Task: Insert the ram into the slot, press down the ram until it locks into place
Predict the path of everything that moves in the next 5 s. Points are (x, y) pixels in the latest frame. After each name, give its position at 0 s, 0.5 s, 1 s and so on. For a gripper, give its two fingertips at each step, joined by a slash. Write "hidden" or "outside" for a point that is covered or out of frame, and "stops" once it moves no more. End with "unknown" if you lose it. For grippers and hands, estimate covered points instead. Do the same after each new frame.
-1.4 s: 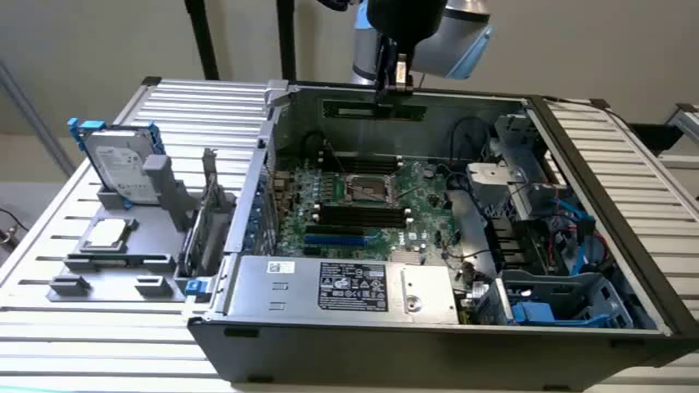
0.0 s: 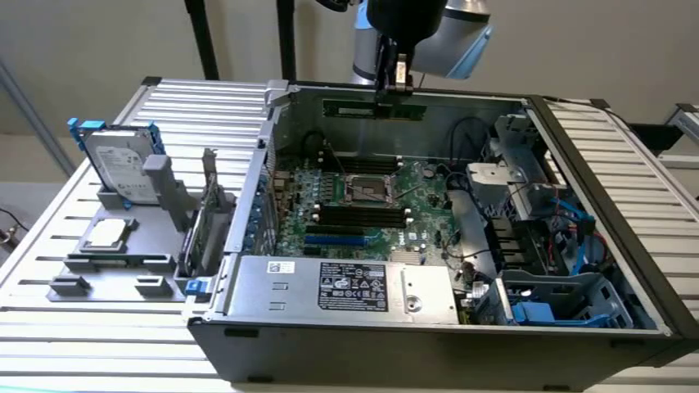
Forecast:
green RAM stick: (375, 111) (375, 113) (375, 114) (375, 119) (374, 125) (373, 131) (371, 136) (371, 142) (369, 147) (368, 153) (367, 158)
gripper: (385, 106)/(385, 107) (385, 106)/(385, 107) (384, 108)/(385, 109) (385, 114)/(385, 116) (385, 119)/(385, 120) (383, 124)/(383, 126) (381, 130)/(381, 132) (380, 135)/(380, 137) (379, 141)/(379, 142) (377, 146)/(378, 148) (376, 151)/(376, 153)

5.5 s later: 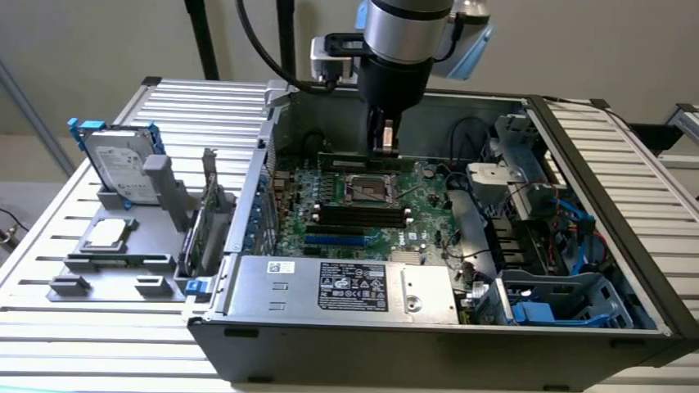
green RAM stick: (366, 163) (365, 167) (365, 172) (364, 177) (364, 182) (364, 188) (364, 193) (363, 198) (363, 203) stops
gripper: (374, 156)/(375, 158) (373, 161)/(373, 163) (373, 166)/(373, 168) (372, 171)/(372, 173) (372, 176)/(372, 178) (371, 181)/(371, 183) (370, 186)/(370, 188) (369, 190)/(369, 192) (368, 194)/(368, 196) stops

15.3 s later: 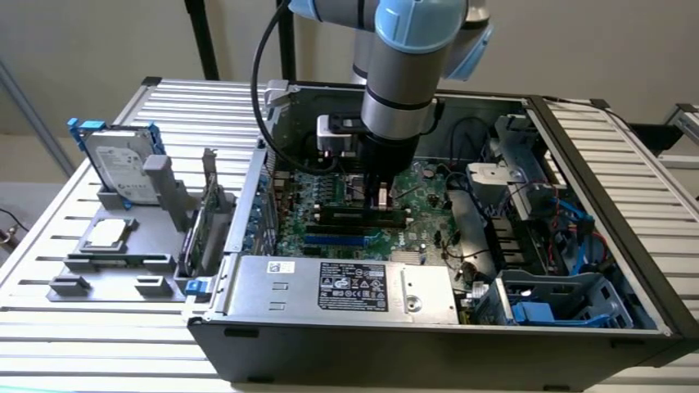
gripper: (368, 207)/(368, 208) (368, 204)/(368, 209) (370, 196)/(370, 202) (370, 191)/(371, 196) (367, 193)/(367, 193) stops

